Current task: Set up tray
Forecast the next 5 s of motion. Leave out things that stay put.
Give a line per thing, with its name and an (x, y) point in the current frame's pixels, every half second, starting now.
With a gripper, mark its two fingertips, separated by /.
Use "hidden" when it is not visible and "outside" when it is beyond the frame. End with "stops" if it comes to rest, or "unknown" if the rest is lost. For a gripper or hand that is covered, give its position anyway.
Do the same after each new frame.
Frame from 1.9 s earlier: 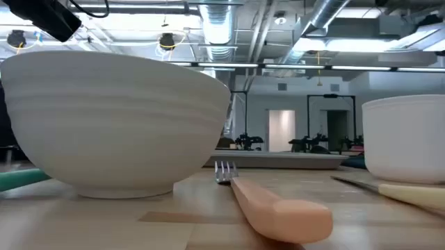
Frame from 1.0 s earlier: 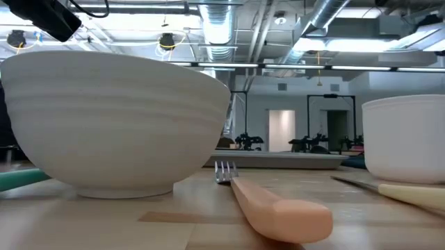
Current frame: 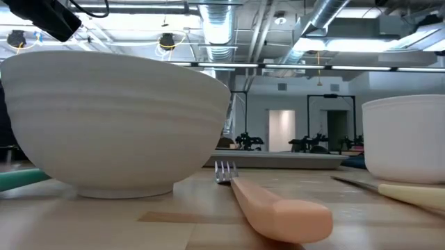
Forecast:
robot's left gripper: (70, 33)/(70, 33) outside outside outside (171, 2)/(171, 2) (168, 1)/(168, 1) (168, 0)/(168, 0) outside outside outside outside
robot's right gripper: outside outside outside outside outside (353, 36)/(353, 36) (400, 52)/(400, 52) (432, 57)/(431, 59) (439, 59)/(432, 63) (418, 83)/(410, 85) (430, 81)/(411, 84)

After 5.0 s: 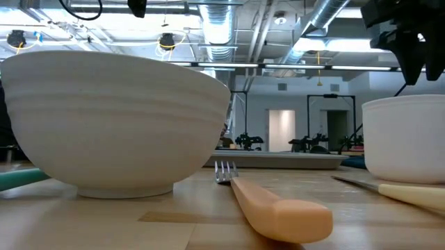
robot's right gripper: (430, 81)/(411, 84) outside/(430, 97) outside/(426, 105) outside/(423, 105) outside/(425, 119) outside/(422, 118) outside/(419, 137) outside/(419, 147) (444, 144)/(416, 140) outside/(438, 143) outside/(443, 143)

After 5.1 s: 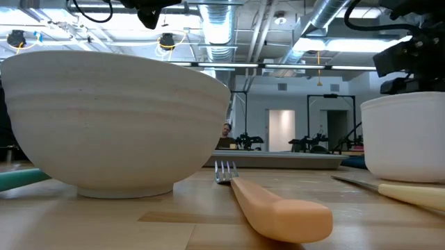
white cup: (411, 137) (378, 72) (329, 22) (302, 6) (323, 3) (337, 0) (331, 0) (326, 9) (316, 19) (311, 22) (310, 23)
robot's left gripper: outside outside outside outside outside outside outside (230, 52)/(230, 50) (226, 16)/(229, 11) (224, 18)/(227, 13) (224, 19)/(229, 7)
robot's right gripper: outside/(443, 141) (410, 91)/(404, 93) (350, 37)/(345, 40) (334, 33)/(329, 36) (347, 30)/(341, 32) (355, 5)/(347, 9) (349, 25)/(342, 28) (345, 35)/(339, 38) (335, 50)/(331, 51) stops

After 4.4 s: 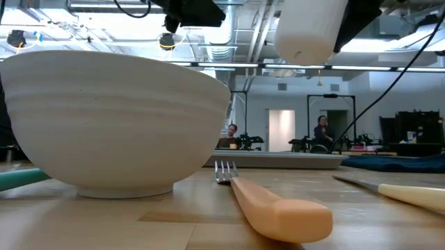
robot's left gripper: (223, 21)/(226, 16) (225, 17)/(229, 7) (218, 27)/(228, 15) (222, 23)/(229, 9) (219, 31)/(222, 25) (211, 33)/(224, 22) (215, 31)/(225, 21) (214, 28)/(230, 12) (212, 32)/(229, 16) (225, 29)/(237, 8) (262, 34)/(271, 8)

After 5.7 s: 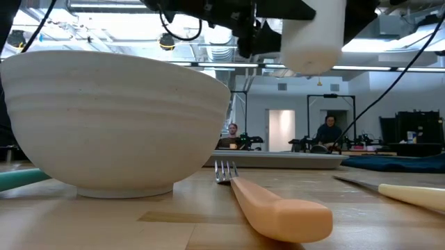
robot's right gripper: (330, 54)/(326, 56) (328, 54)/(324, 55) (328, 53)/(324, 54) (327, 53)/(324, 54) (328, 53)/(324, 54) (327, 53)/(324, 54) (327, 53)/(324, 54) (327, 53)/(323, 54) (330, 52)/(322, 55) (344, 54)/(328, 59) (348, 26)/(332, 36)

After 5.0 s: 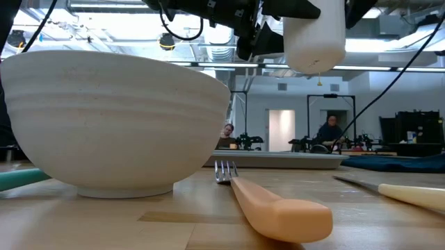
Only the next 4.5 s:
white cup: (314, 29) (291, 24) (272, 14) (270, 14) (270, 14) (262, 17) (220, 28) (213, 65) hidden hidden
robot's left gripper: (299, 45)/(316, 18) (278, 36)/(293, 16) (261, 21)/(275, 5) (260, 21)/(273, 5) (260, 21)/(273, 5) (250, 21)/(262, 7) (209, 26)/(219, 26) (202, 78)/(209, 75) (184, 98)/(190, 96) (168, 109)/(174, 109)
robot's right gripper: (347, 28)/(331, 37) (366, 26)/(350, 37) (367, 28)/(350, 38) (366, 27)/(350, 38) (366, 27)/(350, 38) (366, 27)/(350, 38) (366, 27)/(350, 38) (365, 27)/(350, 37) (365, 27)/(349, 37) (356, 32)/(342, 41)

